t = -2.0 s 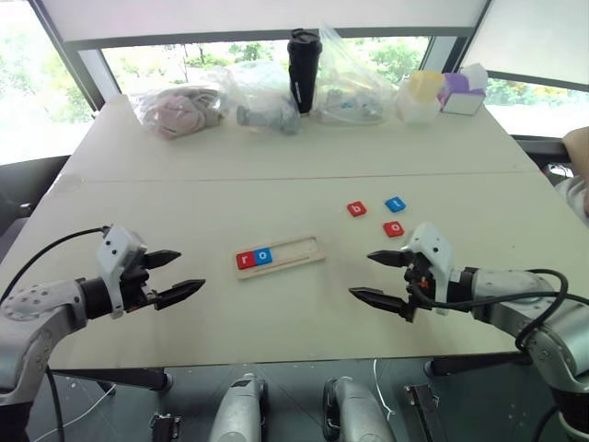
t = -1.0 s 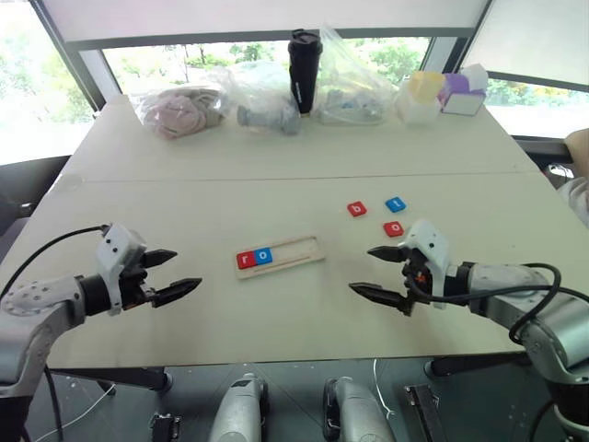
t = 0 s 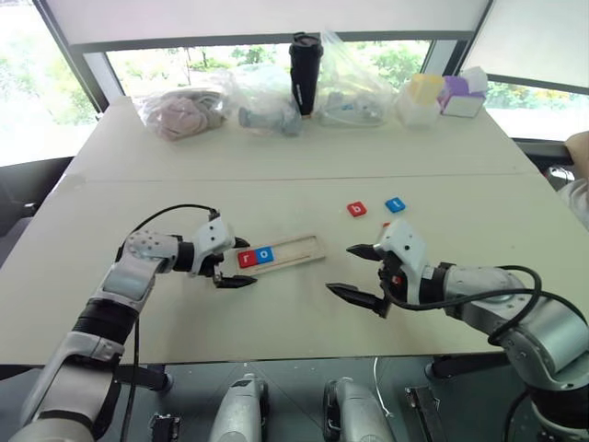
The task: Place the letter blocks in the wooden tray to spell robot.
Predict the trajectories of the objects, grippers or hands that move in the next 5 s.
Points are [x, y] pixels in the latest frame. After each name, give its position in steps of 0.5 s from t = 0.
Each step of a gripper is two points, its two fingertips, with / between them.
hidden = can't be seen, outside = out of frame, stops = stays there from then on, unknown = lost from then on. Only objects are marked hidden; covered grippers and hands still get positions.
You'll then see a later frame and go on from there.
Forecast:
wooden tray: [281, 256] [290, 258] [306, 262] [303, 262] [296, 261] stops
red letter r block: [247, 259] [259, 258] [276, 255] [274, 256] [267, 256] stops
blue letter o block: [264, 255] [277, 255] [295, 256] [292, 257] [285, 257] stops
red letter b block: [356, 209] [357, 209] [363, 210] [359, 209] [351, 208] [353, 211] [364, 222] [375, 232] [372, 253] [370, 266] [370, 272]
blue letter t block: [395, 204] [396, 205] [401, 207] [397, 206] [390, 203] hidden hidden [387, 202] stops
left gripper: [250, 245]/[258, 280] [258, 246]/[263, 277] [279, 241]/[276, 275] [270, 239]/[268, 276] [247, 231]/[254, 263] [233, 224]/[253, 252] [233, 228]/[254, 258] [234, 232]/[255, 263] [237, 234]/[256, 266] [236, 233]/[254, 265] [227, 242]/[244, 275]
right gripper: [346, 250]/[326, 285] [354, 248]/[333, 283] [377, 249]/[354, 282] [379, 246]/[355, 277] [371, 222]/[344, 243] [360, 204]/[333, 214] [372, 216]/[349, 223] [385, 228]/[365, 233] [388, 248]/[368, 263] [394, 259]/[373, 288] [387, 262]/[370, 295]

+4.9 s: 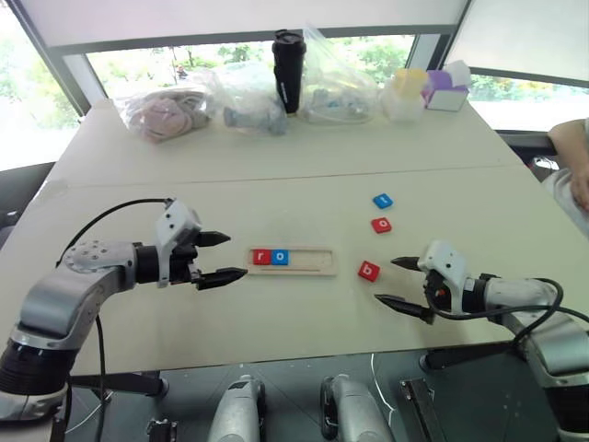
red letter b block: [369, 272] [370, 268] [354, 253] [331, 254] [308, 255] [295, 255] [296, 251] [295, 250] stops
left gripper: [231, 239]/[248, 271] [217, 251]/[231, 289] [221, 250]/[235, 288] [225, 252]/[240, 290] [229, 255]/[245, 292] [232, 256]/[248, 294] [234, 256]/[250, 294] [235, 256]/[250, 293] [235, 255]/[252, 293] [235, 256]/[251, 293] [235, 249]/[252, 286]
right gripper: [390, 262]/[374, 296] [373, 259]/[359, 286] [359, 243]/[349, 261] [334, 245]/[327, 262] [309, 246]/[304, 263] [293, 244]/[290, 264] [290, 233]/[287, 260] [293, 230]/[288, 260] [292, 227]/[287, 257] [369, 191]/[353, 221] [393, 195]/[372, 217]

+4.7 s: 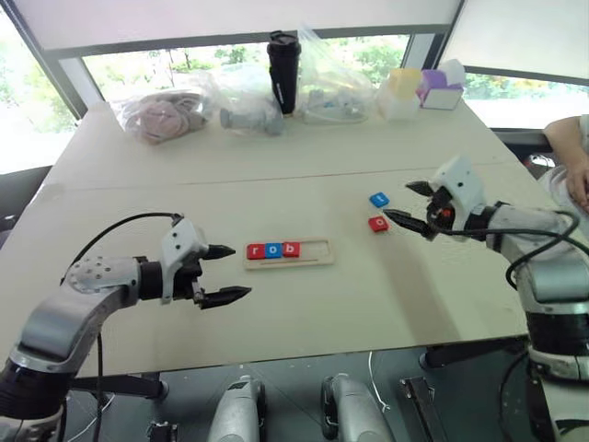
red letter o block: [378, 224] [379, 224] [380, 225] [379, 225] [382, 236] [387, 254] [373, 264] [372, 264] [373, 264] [360, 256] [325, 239]
left gripper: [236, 251]/[252, 289] [235, 248]/[252, 285] [235, 244]/[251, 280] [239, 240]/[253, 280] [244, 242]/[257, 283] [249, 247]/[262, 291] [255, 251]/[265, 296] [254, 249]/[261, 294] [255, 248]/[262, 294] [253, 248]/[260, 295] [246, 247]/[253, 290]
right gripper: [405, 185]/[382, 211] [386, 202]/[365, 221] [366, 219]/[349, 232] [385, 220]/[361, 225] [389, 235]/[366, 240] [398, 254]/[379, 257] [387, 263]/[353, 263] [378, 250]/[362, 285] [381, 251]/[368, 279] [369, 250]/[362, 266] [333, 230]/[329, 249]

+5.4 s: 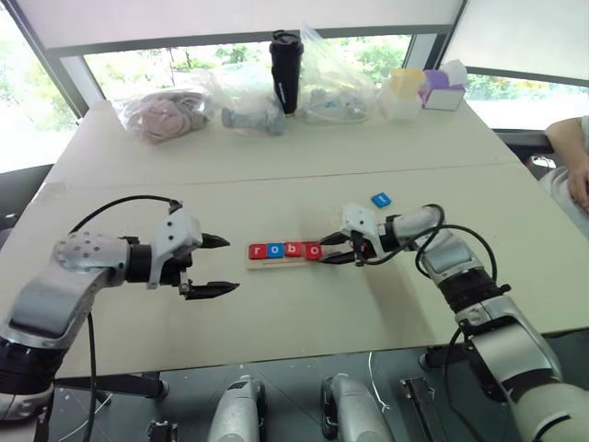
red letter o block: [313, 250] [307, 246] [304, 247] stops
blue letter t block: [381, 200] [381, 200] [381, 200] [381, 200] [383, 200] [376, 199] [379, 198] [390, 217] [373, 261] stops
left gripper: [230, 243]/[240, 285] [232, 243]/[244, 285] [233, 242]/[245, 283] [233, 241]/[245, 282] [235, 240]/[248, 281] [248, 228]/[260, 271] [243, 233]/[256, 274] [248, 239]/[259, 281] [261, 240]/[270, 283] [258, 242]/[266, 284] [250, 244]/[260, 285]
right gripper: [319, 242]/[318, 261] [312, 237]/[311, 254] [310, 237]/[310, 255] [308, 237]/[308, 259] [314, 204]/[309, 239] [387, 200]/[362, 213] [387, 194]/[370, 198] [399, 214]/[381, 217] [383, 259]/[364, 261] [385, 228]/[357, 260] [379, 240]/[369, 273]

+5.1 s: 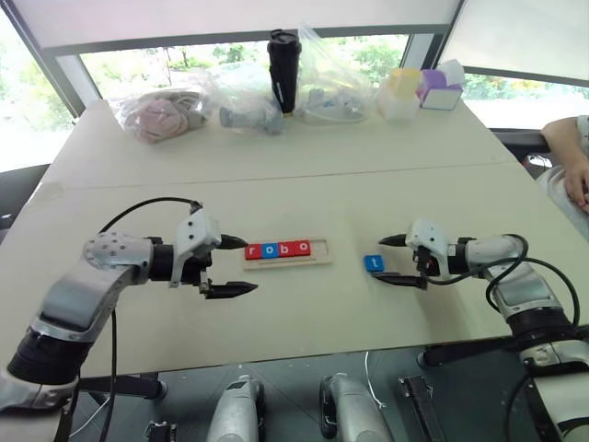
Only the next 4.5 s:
blue letter t block: [374, 263] [351, 253] [327, 243] [320, 244] [318, 245] [317, 247] [317, 248] [316, 248] [316, 248] [311, 248]
right gripper: [377, 242]/[372, 275] [354, 240]/[350, 263] [332, 234]/[328, 252] [323, 235]/[322, 253] [320, 236]/[320, 254] [319, 238]/[320, 257] [319, 236]/[320, 260] [323, 228]/[324, 261] [333, 218]/[329, 252] [323, 217]/[318, 250]

